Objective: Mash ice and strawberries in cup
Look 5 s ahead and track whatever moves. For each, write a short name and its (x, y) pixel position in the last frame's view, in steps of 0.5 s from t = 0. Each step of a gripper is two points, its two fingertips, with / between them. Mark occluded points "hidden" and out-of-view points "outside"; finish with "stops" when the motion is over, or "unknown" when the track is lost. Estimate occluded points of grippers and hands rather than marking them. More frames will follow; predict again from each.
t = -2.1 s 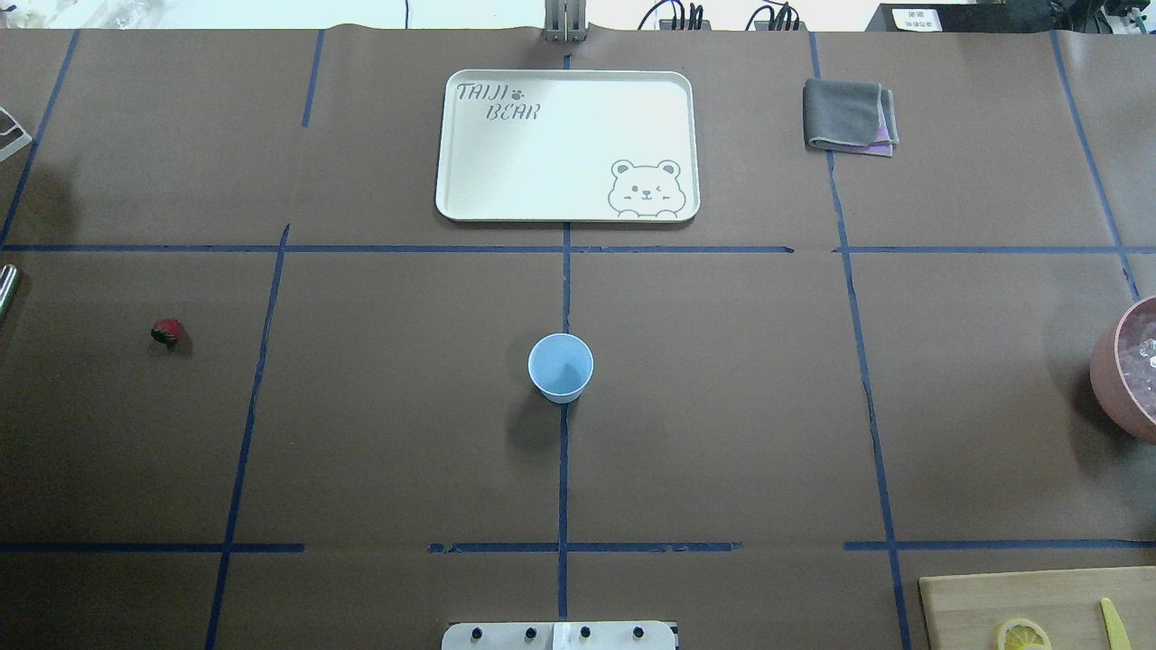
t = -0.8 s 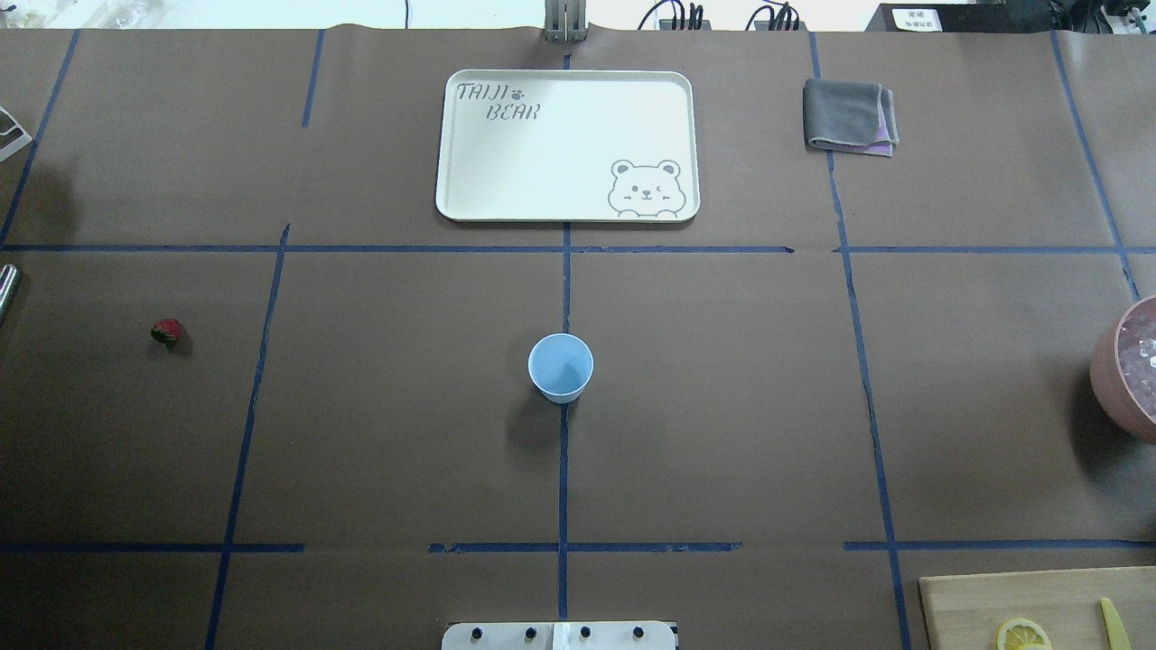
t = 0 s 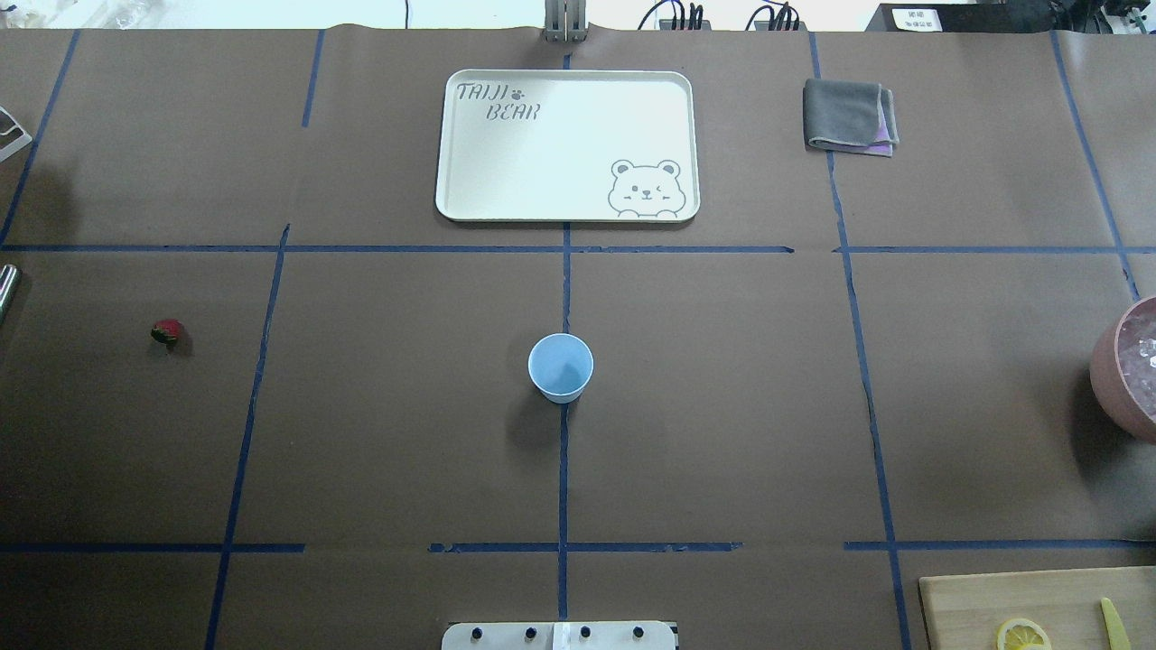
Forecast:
robot's right gripper: outside outside (1153, 340)/outside (1150, 348)/outside (1146, 352)/outside (1142, 357)/outside stops

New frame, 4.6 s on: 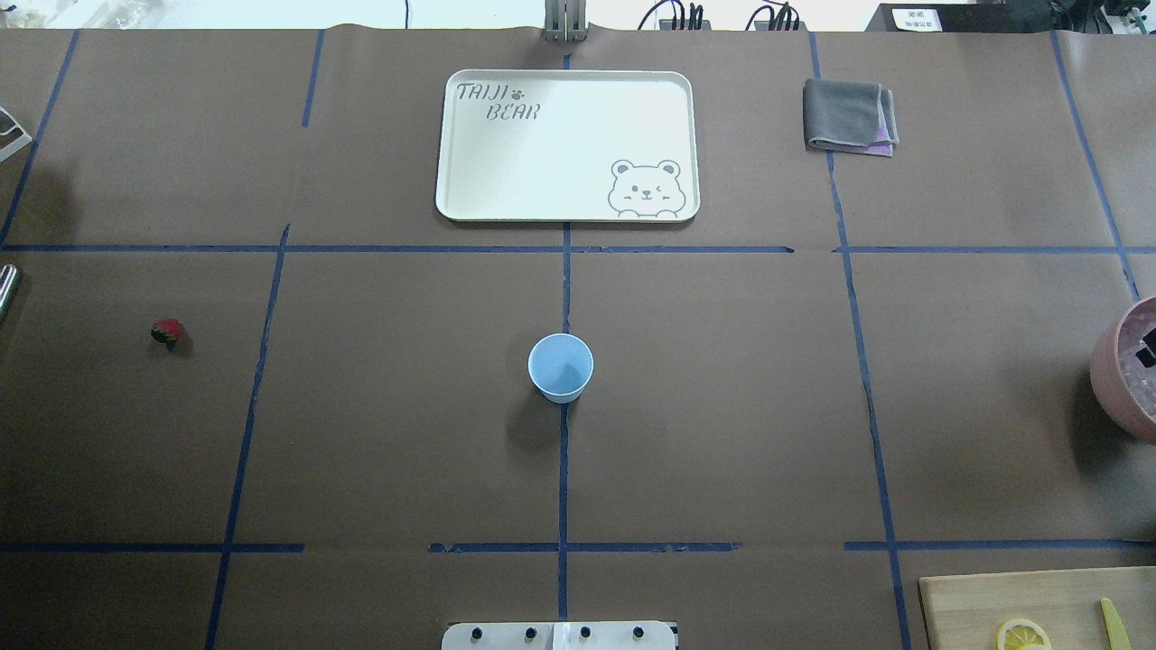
clear ice cube: (1149, 358) (1152, 358) (1136, 333) (1083, 266) (916, 232) (682, 277) (575, 329) (558, 345) (557, 353) (563, 369) (567, 377)
robot's right gripper: (1145, 362)/outside (1150, 360)/outside (1138, 344)/outside (1092, 263)/(1112, 257) (894, 217)/(917, 215) (671, 272)/(696, 273) (562, 326)/(587, 328) (548, 341)/(572, 342) (546, 349)/(570, 350) (538, 348)/(577, 349) (523, 338)/(594, 339)

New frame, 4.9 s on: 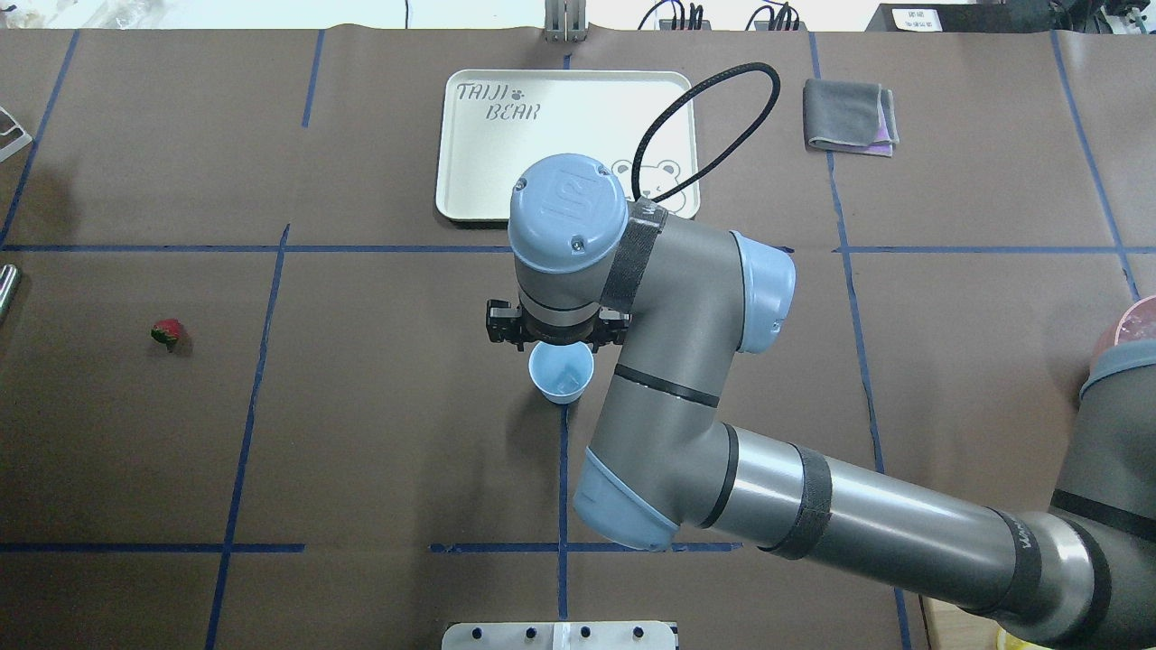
robot's right gripper: (527, 343)/(590, 345) (553, 302)/(632, 307) (744, 267)/(826, 269) (969, 261)/(1051, 256) (1153, 300)/outside outside outside outside outside outside outside

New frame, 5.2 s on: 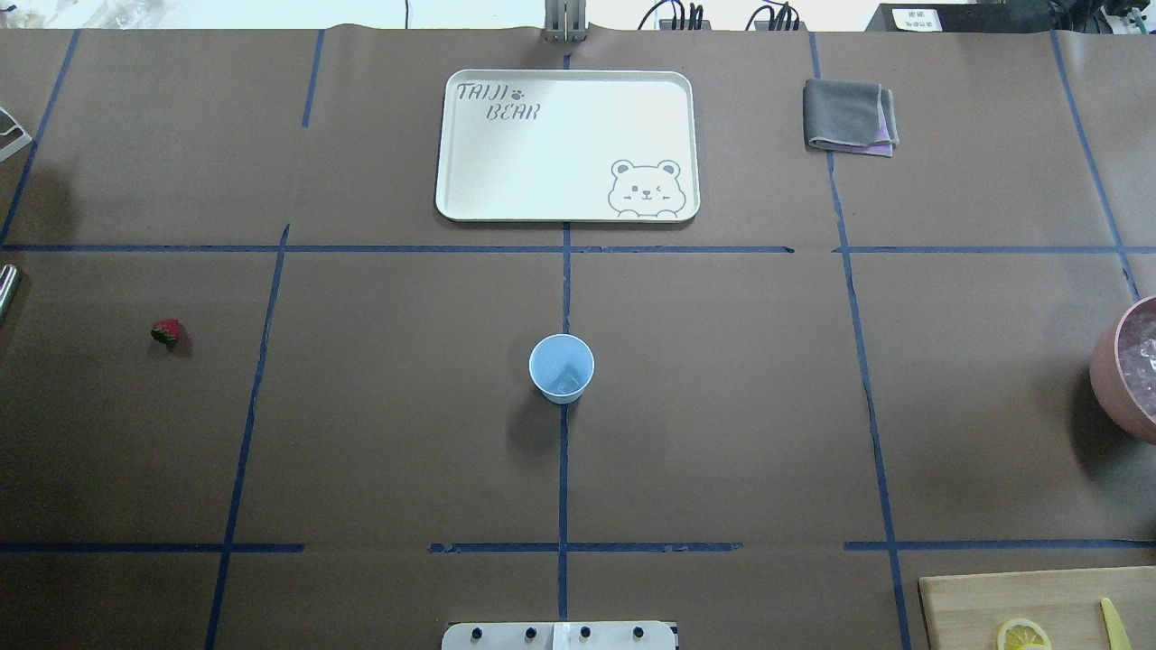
clear ice cube: hidden hidden hidden hidden hidden (1082, 193) (809, 243) (618, 305) (580, 345) (562, 354) (559, 358)
robot's right gripper: outside outside outside outside outside (1072, 196)/(1090, 193) (783, 229)/(802, 229) (606, 305)/(626, 306) (569, 346)/(589, 346) (547, 352)/(566, 353) (538, 350)/(566, 351)

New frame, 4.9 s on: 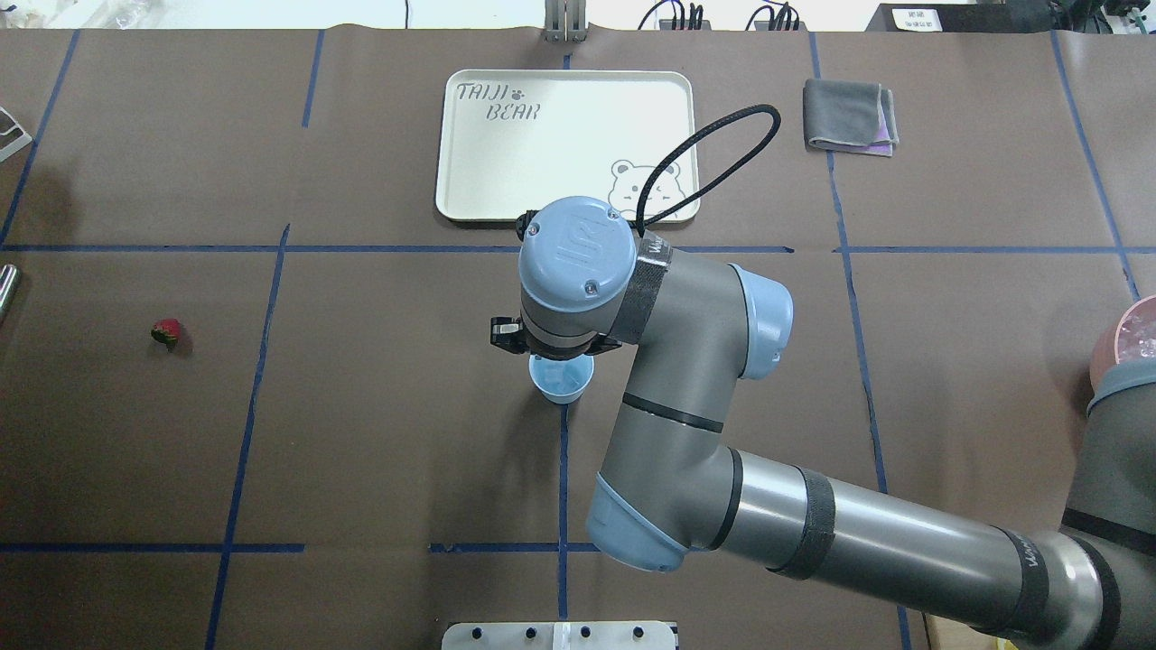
robot's right gripper: (541, 351)/(564, 352) (525, 345)/(581, 347) (565, 304)/(643, 309) (731, 286)/(813, 288) (878, 271)/(963, 268) (1016, 261)/(1101, 256) (1125, 289)/outside (1153, 330)/outside outside outside outside

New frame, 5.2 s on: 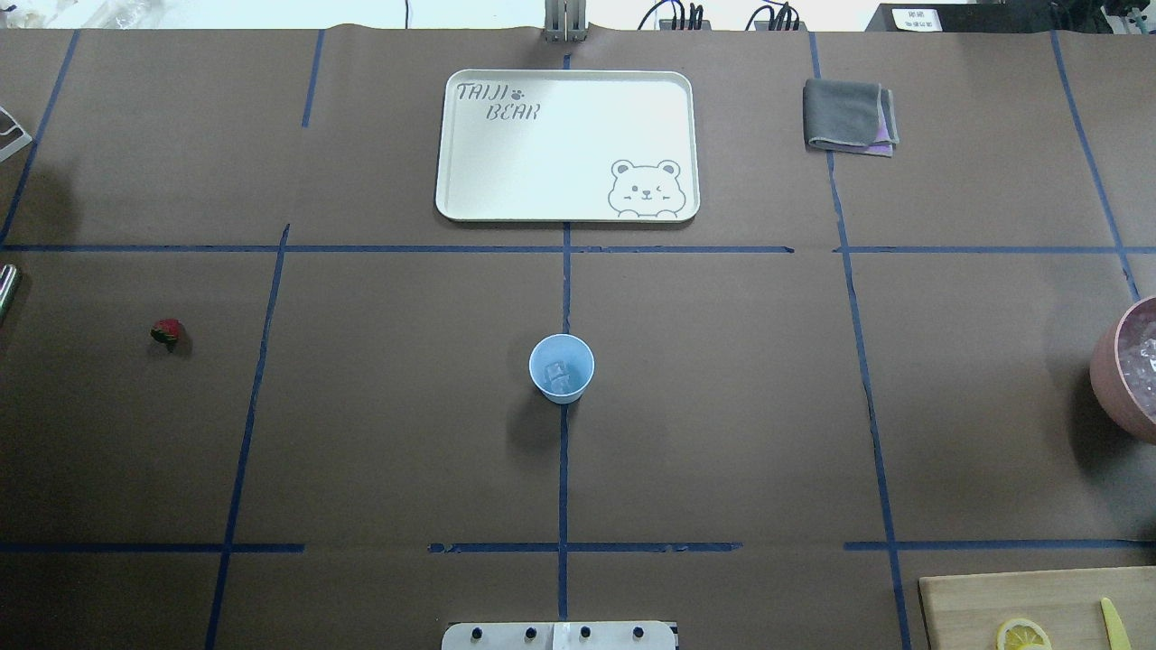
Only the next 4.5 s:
clear ice cube: hidden hidden hidden hidden hidden hidden (985, 231) (739, 278) (635, 325) (582, 350)
robot's right gripper: outside outside outside outside outside outside (973, 225)/(989, 225) (728, 278)/(747, 278) (610, 330)/(629, 329) (570, 346)/(588, 345)

